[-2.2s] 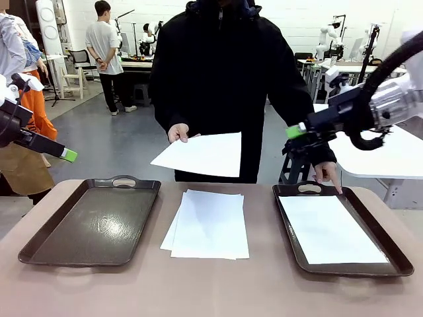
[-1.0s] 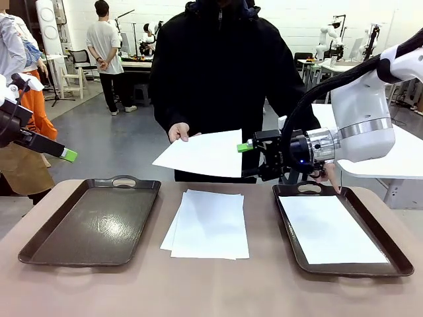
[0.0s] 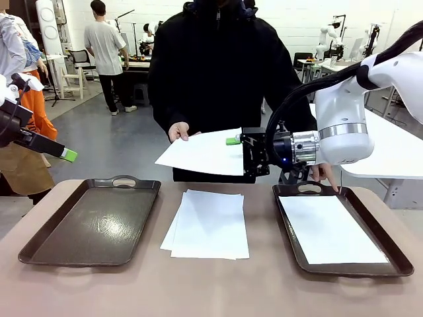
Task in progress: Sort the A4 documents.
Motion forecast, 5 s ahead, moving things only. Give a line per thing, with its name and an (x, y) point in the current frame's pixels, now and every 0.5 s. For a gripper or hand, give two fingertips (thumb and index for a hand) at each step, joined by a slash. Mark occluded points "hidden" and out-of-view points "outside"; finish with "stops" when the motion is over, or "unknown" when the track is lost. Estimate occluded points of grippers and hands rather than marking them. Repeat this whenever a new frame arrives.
white A4 sheet: (206, 152) (205, 151) (205, 151) (206, 153) (207, 157) (217, 168) (213, 166) (250, 162) (323, 180) (321, 207) (324, 213)
hand on the left: (186, 139)/(201, 132) (187, 139)/(201, 132) (187, 139)/(200, 132) (182, 154)/(189, 152) (173, 180)/(171, 184) (174, 180)/(171, 186) (175, 182)/(171, 186) outside outside outside outside
robot's right gripper: (231, 167)/(227, 143) (226, 159)/(223, 147) (224, 153)/(224, 153) (225, 152)/(225, 152) (225, 151)/(225, 151) (225, 151)/(225, 151) (225, 151)/(225, 151) (252, 144)/(252, 144) (332, 163)/(332, 162) (325, 189)/(325, 189) (334, 201)/(334, 201)

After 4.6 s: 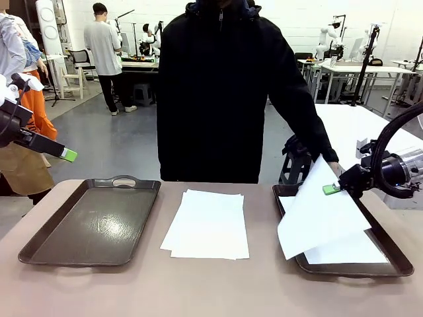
white A4 sheet: (321, 213) (325, 213) (330, 219) (329, 225) (332, 229) stops
hand on the right: (321, 181)/(343, 192) (321, 180)/(344, 192) (321, 180)/(344, 191) (322, 180)/(344, 190) (321, 179)/(343, 190) (317, 179)/(337, 189) (295, 179)/(309, 187) (272, 179)/(280, 185) (259, 179)/(263, 184) (257, 180)/(261, 185) (256, 179)/(259, 184)
robot's right gripper: (324, 191)/(324, 191) (337, 202)/(337, 202) (343, 208)/(343, 207) (345, 214)/(344, 214) (349, 220)/(349, 220) (348, 220)/(347, 219) (356, 224)/(346, 215) (368, 225)/(349, 212) (381, 223)/(355, 213) stops

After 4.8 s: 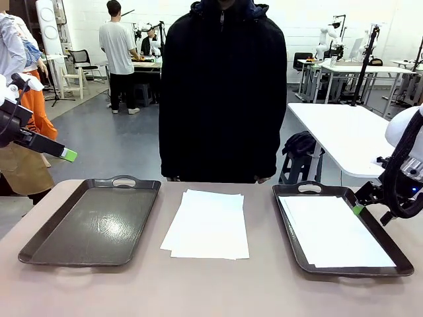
hand on the left: (178, 180)/(174, 186) (178, 180)/(174, 186) (178, 180)/(174, 186) (178, 180)/(174, 186) (179, 180)/(175, 186) (179, 180)/(175, 186) (179, 180)/(175, 186) (179, 180)/(175, 186) (180, 173)/(180, 179) (186, 185)/(179, 193) (189, 190)/(183, 194)
hand on the right: (256, 179)/(259, 184) (256, 179)/(259, 184) (256, 179)/(260, 184) (256, 178)/(260, 184) (256, 178)/(260, 184) (256, 178)/(260, 184) (257, 178)/(260, 184) (257, 179)/(261, 184) (256, 174)/(260, 180) (248, 183)/(254, 195) (241, 184)/(247, 198)
robot's right gripper: (381, 222)/(355, 212) (381, 222)/(355, 212) (383, 214)/(358, 207) (381, 150)/(361, 159) (345, 141)/(338, 153) (343, 142)/(340, 149) (343, 148)/(339, 154) (347, 151)/(342, 155) stops

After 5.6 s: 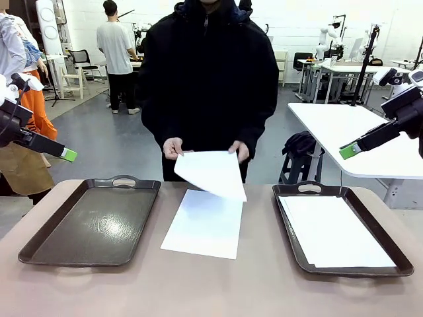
white A4 sheet: (211, 172) (198, 160) (196, 159) (204, 159) (190, 165) (185, 165) (186, 163) (189, 163) (193, 163) stops
hand on the left: (182, 155)/(192, 152) (177, 147)/(188, 145) (185, 143)/(196, 139) (192, 146)/(204, 139) (181, 149)/(193, 142) (176, 147)/(189, 141) (179, 146)/(193, 139) (183, 145)/(197, 138) (187, 144)/(201, 137) stops
hand on the right: (231, 152)/(237, 159) (224, 148)/(231, 153) (225, 146)/(225, 142) (231, 147)/(228, 142) (286, 166)/(305, 173) (302, 172)/(326, 180) (308, 174)/(332, 182) (308, 175)/(332, 185) (306, 177)/(328, 188) (303, 178)/(325, 190) (303, 178)/(326, 190)
robot's right gripper: (347, 151)/(342, 155) (347, 151)/(342, 155) (347, 151)/(342, 155) (347, 151)/(342, 155) (347, 151)/(342, 155) (347, 151)/(342, 155) (347, 151)/(342, 155) (338, 153)/(333, 156) (285, 153)/(282, 144) (256, 162)/(254, 142) (240, 171)/(235, 150)

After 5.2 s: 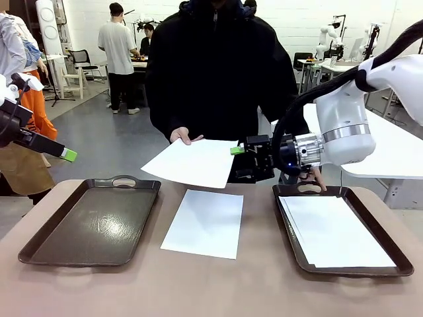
white A4 sheet: (194, 162) (195, 162) (196, 162) (200, 162) (202, 161) (204, 161) (206, 168) (207, 170) (218, 171) (273, 180) (319, 190)
hand on the left: (189, 144)/(203, 136) (190, 144)/(204, 136) (191, 143)/(204, 136) (191, 143)/(204, 136) (192, 143)/(204, 135) (190, 146)/(203, 138) (182, 162)/(191, 157) (173, 181)/(169, 186) outside outside outside
hand on the right: (303, 178)/(326, 190) (305, 178)/(328, 189) (305, 178)/(328, 188) (305, 178)/(328, 188) (305, 178)/(329, 188) (306, 178)/(329, 189) (307, 178)/(330, 189) (308, 178)/(331, 189) (310, 177)/(334, 187) stops
robot's right gripper: (237, 173)/(231, 151) (226, 167)/(222, 144) (221, 170)/(217, 146) (221, 164)/(218, 149) (218, 158)/(218, 154) (219, 156)/(219, 155) (219, 155)/(219, 154) (219, 155)/(219, 155) (219, 155)/(219, 155) (261, 157)/(261, 157) (322, 175)/(322, 175)

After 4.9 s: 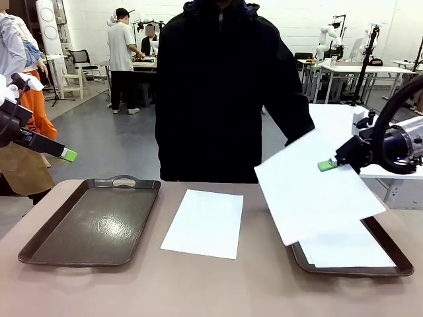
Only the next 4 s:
white A4 sheet: (317, 187) (325, 202) (332, 217) (331, 218) (333, 220) (333, 223) (333, 228) stops
hand on the right: (309, 175)/(333, 185) (309, 174)/(332, 183) (309, 172)/(332, 181) (308, 173)/(331, 181) (308, 174)/(332, 182) (300, 163)/(311, 165) (266, 177)/(271, 181) (257, 181)/(261, 185) (258, 181)/(262, 186)
robot's right gripper: (320, 170)/(320, 170) (319, 192)/(319, 192) (338, 206)/(338, 205) (339, 209)/(338, 209) (341, 209)/(338, 208) (355, 214)/(341, 208) (369, 210)/(348, 204) stops

